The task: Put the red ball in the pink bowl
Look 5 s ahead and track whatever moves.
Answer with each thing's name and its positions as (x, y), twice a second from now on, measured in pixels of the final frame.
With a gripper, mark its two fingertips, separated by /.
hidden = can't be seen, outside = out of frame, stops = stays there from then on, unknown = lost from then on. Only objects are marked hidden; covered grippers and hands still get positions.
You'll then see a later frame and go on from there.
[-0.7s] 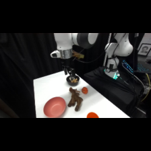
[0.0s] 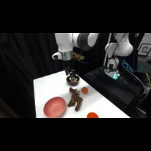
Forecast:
red spotted ball: (85, 90) (85, 90) (85, 90) (85, 90) (85, 90) (85, 90) (85, 90) (85, 91) (85, 91) (85, 90) (85, 87)
gripper: (67, 75)/(73, 80) (70, 75)/(74, 81) (73, 76)/(78, 81) (77, 78)/(82, 84) (80, 81)/(84, 86) (81, 84)/(86, 89) (83, 87)/(87, 92) (83, 89)/(87, 93) (84, 91)/(85, 92) (84, 91)/(85, 91) (84, 87)/(85, 88)

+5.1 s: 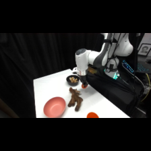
red spotted ball: (84, 86) (82, 81) (77, 80) (70, 82) (63, 85) (56, 89) (53, 96) (54, 99) (54, 102) (54, 104) (54, 106)
gripper: (84, 86)/(84, 86) (82, 81)/(82, 82) (77, 80)/(77, 80) (70, 82)/(70, 82) (63, 85)/(63, 86) (56, 89)/(56, 90) (53, 96)/(54, 97) (54, 100)/(55, 101) (55, 101)/(56, 104) (53, 98)/(57, 106) (52, 92)/(56, 100)

